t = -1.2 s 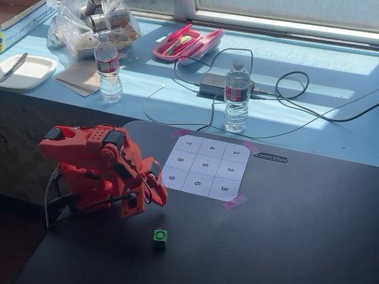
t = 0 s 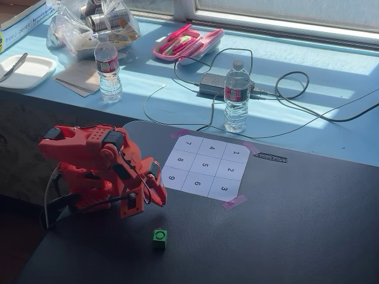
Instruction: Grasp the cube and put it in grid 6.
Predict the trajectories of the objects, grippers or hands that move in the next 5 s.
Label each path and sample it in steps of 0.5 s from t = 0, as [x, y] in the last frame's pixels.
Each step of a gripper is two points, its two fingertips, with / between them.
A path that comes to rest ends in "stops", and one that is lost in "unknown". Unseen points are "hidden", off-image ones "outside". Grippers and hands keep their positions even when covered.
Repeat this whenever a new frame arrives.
green cube: [160, 238] [160, 238] [160, 238] [160, 238] [160, 238] [160, 238] [159, 239] [158, 239] [152, 237] [171, 217] [191, 196]
gripper: [162, 205]/[163, 205] [162, 205]/[162, 205] [160, 205]/[166, 205] [158, 214]/[167, 218] [157, 227]/[167, 234] [156, 230]/[169, 240] [150, 230]/[165, 241] [146, 234]/[159, 245] [146, 234]/[152, 239] [151, 230]/[157, 234] [185, 193]/[193, 195]

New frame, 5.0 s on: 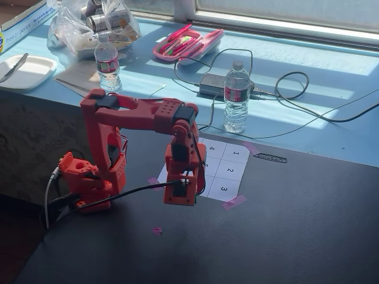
green cube: [191, 196] [195, 185] [197, 179] stops
gripper: [185, 193]/[193, 195] [192, 180]/[199, 181] [194, 178]/[201, 178] [187, 174]/[208, 176] [195, 168]/[212, 167] [184, 191]/[184, 191] [180, 219]/[180, 219] [176, 212]/[176, 212] [167, 205]/[167, 205] [164, 203]/[164, 203] [162, 206]/[162, 206]

